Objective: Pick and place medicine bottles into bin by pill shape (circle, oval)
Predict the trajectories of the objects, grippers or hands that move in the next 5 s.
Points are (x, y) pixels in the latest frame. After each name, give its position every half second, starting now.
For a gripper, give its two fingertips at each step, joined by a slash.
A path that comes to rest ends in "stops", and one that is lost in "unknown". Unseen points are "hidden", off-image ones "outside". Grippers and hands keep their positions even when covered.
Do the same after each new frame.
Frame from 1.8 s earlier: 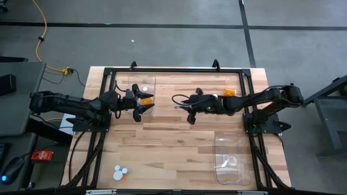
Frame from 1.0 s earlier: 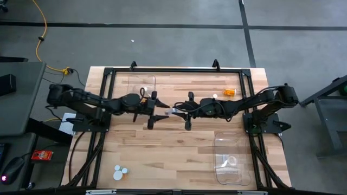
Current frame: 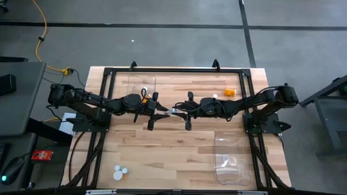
clear bottle with white cap: (170, 112) (170, 112) (161, 103) (152, 98) (146, 95) (143, 94) (142, 96) (141, 97) stops
robot's left gripper: (170, 111)/(170, 115) (170, 111)/(170, 115) (162, 100)/(162, 103) (149, 96)/(149, 99) (144, 97)/(145, 99) (140, 98)/(142, 100) (140, 97)/(142, 99) (141, 93)/(145, 97) (153, 94)/(154, 100) stops
robot's right gripper: (172, 113)/(172, 109) (172, 114)/(172, 108) (177, 110)/(179, 101) (195, 101)/(198, 93) (196, 100)/(199, 92) (196, 99)/(199, 91) (196, 99)/(199, 91) (196, 99)/(199, 91) (196, 100)/(199, 92) (199, 93)/(205, 88) (211, 92)/(217, 89)

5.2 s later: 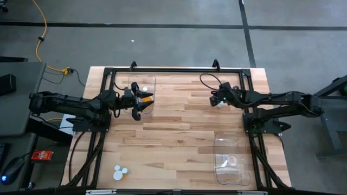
small orange bottle with white cap: hidden hidden hidden hidden (187, 103) (185, 106) hidden hidden hidden hidden (224, 144)
robot's right gripper: (213, 94)/(220, 91) (211, 96)/(217, 93) (211, 98)/(216, 95) (208, 97)/(211, 95) (188, 104)/(189, 100) (187, 106)/(187, 103) (193, 124)/(193, 121) (224, 153)/(224, 150) (227, 150)/(229, 147) (222, 146)/(225, 140) (215, 137)/(217, 129)

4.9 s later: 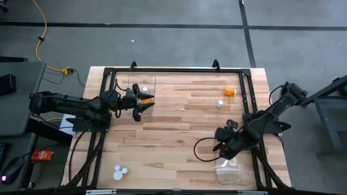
small teal bottle with white cap: (220, 104) hidden hidden hidden hidden hidden hidden hidden hidden hidden (190, 102)
robot's right gripper: (218, 143)/(220, 135) (208, 120)/(211, 113) (195, 103)/(198, 96) (197, 102)/(200, 96) (215, 100)/(221, 97) (218, 102)/(224, 99) (217, 104)/(222, 101) (215, 103)/(221, 100) (219, 103)/(222, 102) (205, 99)/(208, 97) (188, 105)/(189, 102)

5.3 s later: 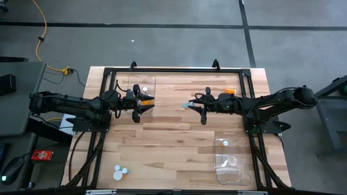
small teal bottle with white cap: (188, 105) (193, 117) (216, 146) hidden hidden hidden (219, 145) stops
robot's left gripper: (154, 99)/(155, 105) (154, 99)/(155, 105) (155, 99)/(155, 105) (155, 99)/(155, 105) (155, 99)/(155, 105) (155, 99)/(155, 105) (155, 99)/(155, 106) (155, 100)/(155, 106) (155, 100)/(155, 106) (155, 100)/(155, 106) (152, 128)/(150, 135)
robot's right gripper: (188, 106)/(189, 102) (189, 121)/(189, 117) (220, 149)/(220, 146) (221, 149)/(223, 145) (218, 146)/(220, 142) (220, 145)/(223, 138) (212, 120)/(215, 112) (194, 105)/(195, 97) stops

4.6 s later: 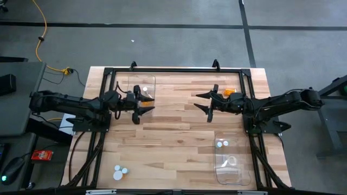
pale translucent bottle with white cap: (126, 171) (126, 171) (126, 171) hidden hidden hidden hidden hidden (153, 139) (171, 119) (173, 110)
robot's left gripper: (155, 101)/(155, 108) (147, 136)/(145, 143) (130, 166)/(128, 174) (130, 167)/(129, 174) (128, 169)/(127, 176) (126, 166)/(125, 173) (125, 165)/(124, 172) (126, 164)/(125, 168) (153, 134)/(152, 138) (170, 110)/(170, 114) (170, 107)/(170, 112)

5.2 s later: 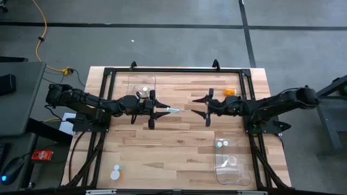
pale translucent bottle with white cap: (173, 110) (173, 109) (172, 110) (171, 107) (171, 104) (173, 103) (174, 103) (176, 104) (176, 104) (187, 101) (196, 99)
robot's left gripper: (170, 108)/(170, 112) (170, 106)/(170, 110) (170, 105)/(170, 110) (170, 105)/(170, 110) (169, 99)/(170, 103) (171, 100)/(172, 104) (173, 101)/(174, 105) (175, 101)/(175, 105) (175, 101)/(176, 105) (172, 100)/(173, 109) (157, 95)/(159, 104)
robot's right gripper: (191, 110)/(192, 102) (178, 112)/(179, 103) (175, 113)/(176, 105) (176, 115)/(177, 107) (177, 110)/(178, 101) (174, 109)/(176, 101) (174, 109)/(176, 101) (174, 107)/(175, 103) (175, 107)/(175, 103) (180, 104)/(181, 101) (196, 100)/(198, 96)

